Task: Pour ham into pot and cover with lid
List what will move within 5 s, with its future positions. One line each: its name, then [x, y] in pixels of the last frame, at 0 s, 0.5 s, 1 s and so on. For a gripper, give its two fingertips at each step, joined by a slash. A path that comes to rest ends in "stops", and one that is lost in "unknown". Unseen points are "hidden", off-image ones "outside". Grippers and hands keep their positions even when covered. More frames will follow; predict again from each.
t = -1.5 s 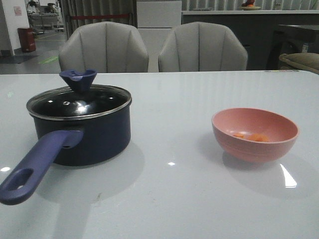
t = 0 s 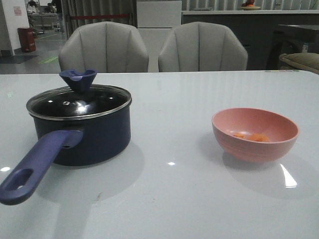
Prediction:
glass lid with blue knob: [79, 99] [79, 99] [79, 99] [79, 99] [79, 99] [79, 99] [79, 87] [18, 57] hidden hidden hidden
left gripper: outside outside outside outside [58, 76]/[104, 78] [58, 83]/[103, 85] [59, 71]/[100, 74] [10, 41]/[26, 42] outside outside outside

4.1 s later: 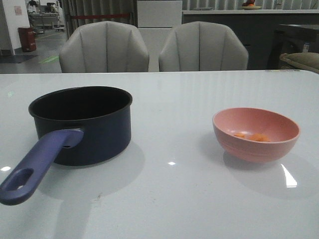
right gripper: outside outside outside outside outside outside outside outside outside [285, 113]/[315, 114] [273, 138]/[286, 138]

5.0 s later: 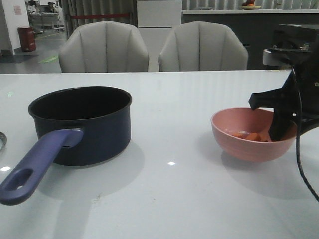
pink bowl: [254, 134] [247, 117] [153, 71] [86, 39] [79, 39] [68, 49] [78, 57] [73, 36] [89, 28] [193, 53] [248, 87]
orange ham slices: [251, 138] [248, 120] [154, 80] [89, 55] [86, 65] [81, 77] [90, 113] hidden hidden hidden hidden
right gripper: [274, 139]/[286, 139] [268, 116]/[278, 118] [178, 69]/[189, 71] [108, 37]/[119, 38] [83, 38]/[93, 40] [71, 63]/[80, 64] [83, 86]/[89, 81] [75, 44]/[85, 46] [119, 19]/[132, 22] [211, 49]/[223, 52] [265, 81]/[276, 83]

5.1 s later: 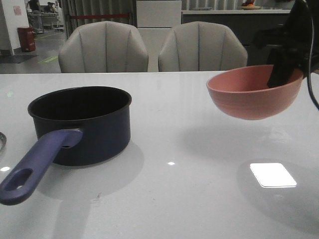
pink bowl: [255, 92] [240, 119] [241, 130] [242, 132] stops
right gripper: [272, 86]/[283, 88] [258, 114]/[269, 116] [251, 130]/[278, 125] [259, 72]/[284, 70] outside outside outside outside outside outside outside

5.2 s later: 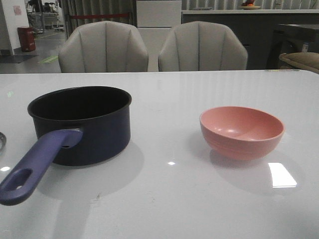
glass lid with blue knob: [2, 141] [2, 141] [1, 141] [1, 141] [1, 126] [2, 89] [18, 65] [65, 80] [73, 92] [75, 93] [78, 98]
left gripper: outside outside outside outside outside outside [10, 50]/[28, 51] [47, 65]/[83, 66] [57, 77]/[92, 79] [59, 78]/[93, 81] [64, 83]/[99, 85]

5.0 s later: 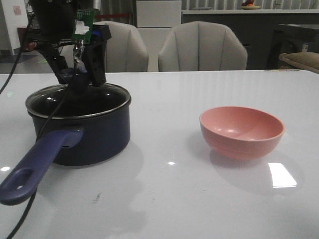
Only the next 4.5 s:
left gripper: [64, 83]/[99, 85] [61, 86]/[101, 89] [65, 66]/[103, 69] outside outside outside outside outside outside outside

